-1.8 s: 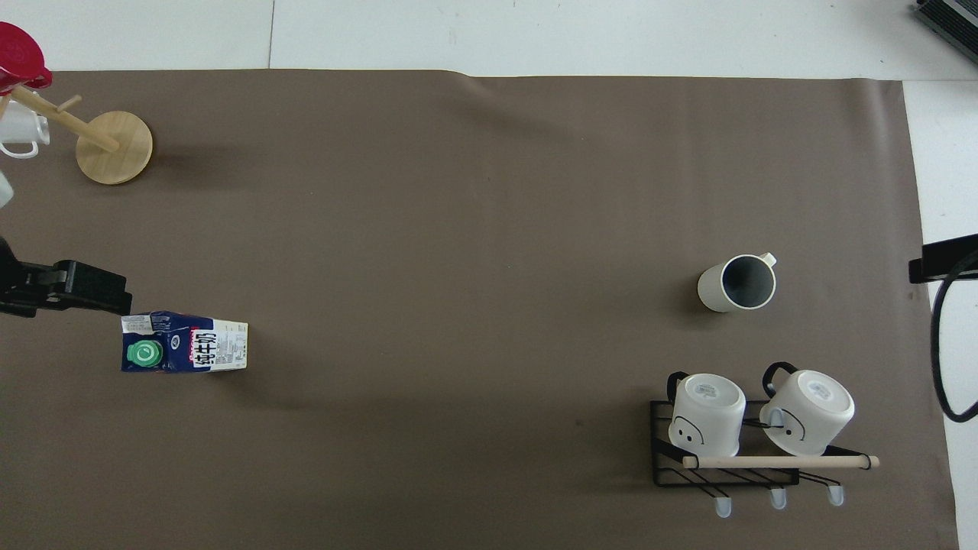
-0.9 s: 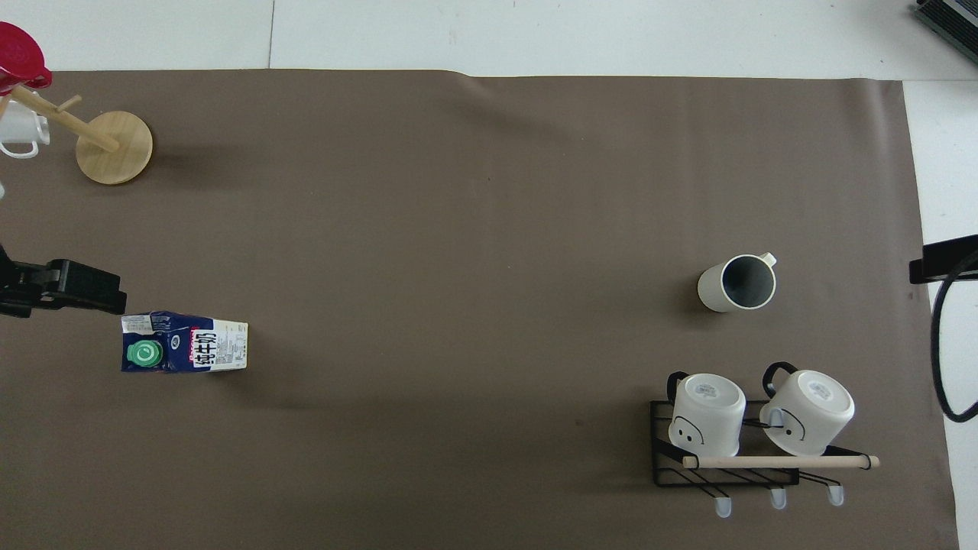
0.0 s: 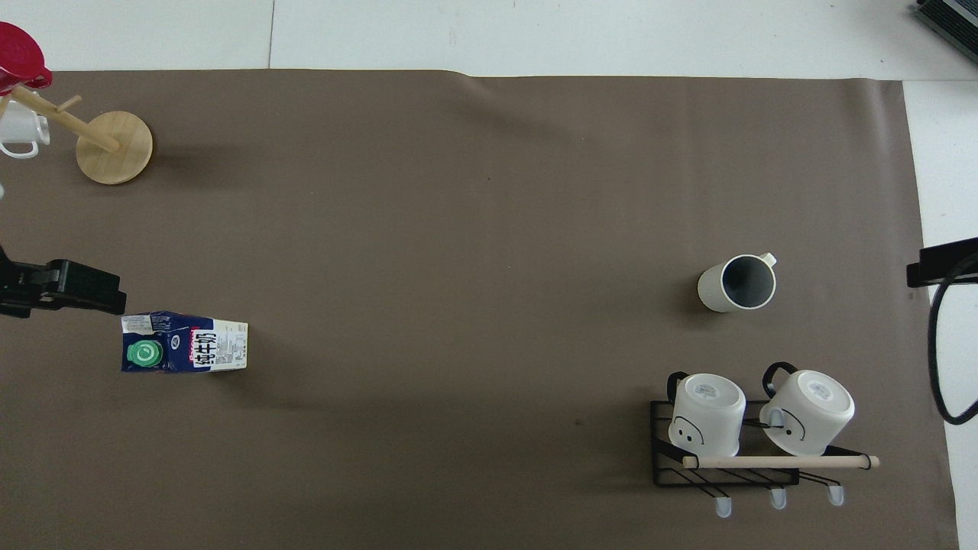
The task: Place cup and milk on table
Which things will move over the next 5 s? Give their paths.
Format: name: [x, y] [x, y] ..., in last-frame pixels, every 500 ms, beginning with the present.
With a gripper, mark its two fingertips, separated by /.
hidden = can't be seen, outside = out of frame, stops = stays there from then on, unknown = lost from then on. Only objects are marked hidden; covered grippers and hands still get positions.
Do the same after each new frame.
white cup with dark interior: [738, 284] [738, 284] [738, 284] [738, 284] [738, 284] [738, 284] [738, 284] [739, 284] [743, 279] [741, 273] [680, 281]
robot's left gripper: [115, 302]/[25, 307] [114, 302]/[24, 307] [114, 303]/[24, 307] [113, 303]/[24, 307] [112, 303]/[23, 307] [116, 305]/[26, 309] [134, 342]/[47, 347] [161, 360]/[82, 363] [174, 348]/[100, 345] stops
robot's right gripper: outside/[917, 275] outside/[904, 276] [907, 264]/[823, 254] [821, 256]/[751, 247] [775, 263]/[714, 255] [755, 274]/[698, 263] [748, 280]/[692, 269] [726, 280]/[707, 278] [716, 278]/[714, 278] [731, 264]/[729, 263] [667, 270]/[664, 269]

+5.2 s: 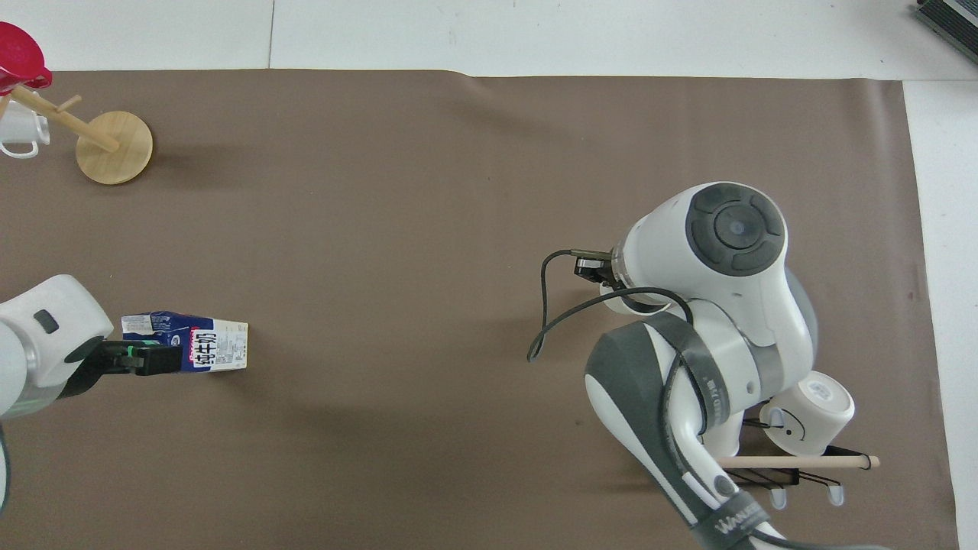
white cup with dark interior: [633, 289] hidden hidden hidden hidden hidden hidden [521, 328] stops
blue milk carton with green cap: [185, 342] [185, 342] [185, 342] [185, 342] [185, 342] [185, 342] [183, 338] [185, 332] [237, 333] [289, 332] [352, 333]
robot's left gripper: [174, 351]/[102, 346] [178, 348]/[108, 344] [183, 350]/[115, 347] [187, 348]/[119, 344] [185, 346]/[127, 343] [180, 345]/[136, 343] [175, 342]/[136, 339] [172, 334]/[130, 331] [245, 333]/[200, 335] [286, 330]/[243, 331] [346, 331]/[305, 334]
robot's right gripper: [614, 280]/[611, 279] [535, 306]/[532, 305] [496, 324]/[493, 324] [501, 331]/[499, 330] [499, 328]/[497, 328] [500, 328]/[495, 327] [521, 320]/[475, 312] [601, 277]/[536, 268] [722, 246]/[649, 239] [845, 244]/[760, 237] [965, 257]/[868, 242]

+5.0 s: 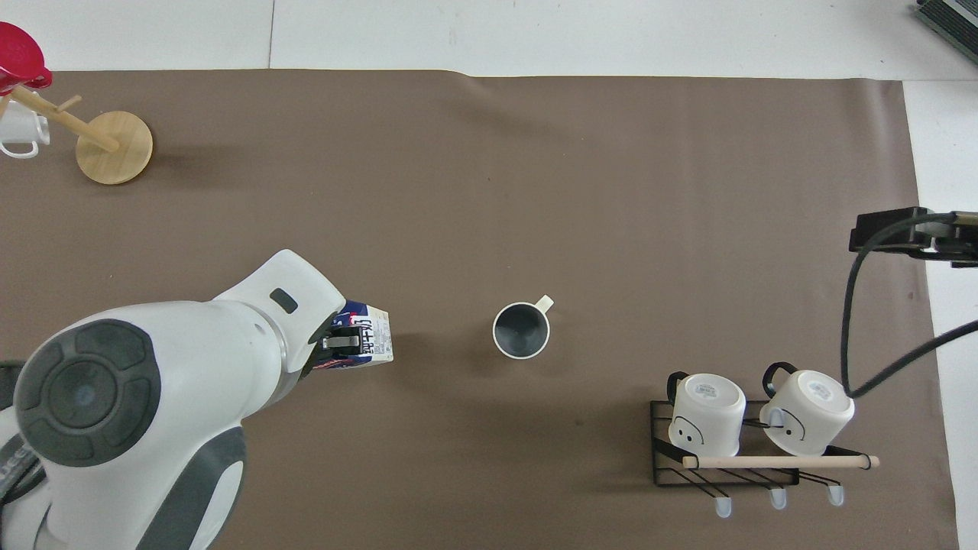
blue milk carton with green cap: [348, 333] [406, 333] hidden hidden [439, 338] hidden hidden [439, 338] stops
robot's left gripper: [343, 332]/[302, 334] [409, 327]/[369, 330] [450, 328]/[412, 332] [451, 324]/[413, 328] [453, 327]/[411, 330] [460, 327]/[403, 332] [458, 322]/[388, 330] [382, 298]/[301, 297] [244, 276]/[152, 275] [144, 282]/[51, 280] [118, 289]/[23, 290]
robot's right gripper: [957, 254]/[860, 240] outside/[920, 271] [976, 262]/[885, 257] outside/[887, 277] [976, 281]/[884, 276] [974, 267]/[882, 263] stops

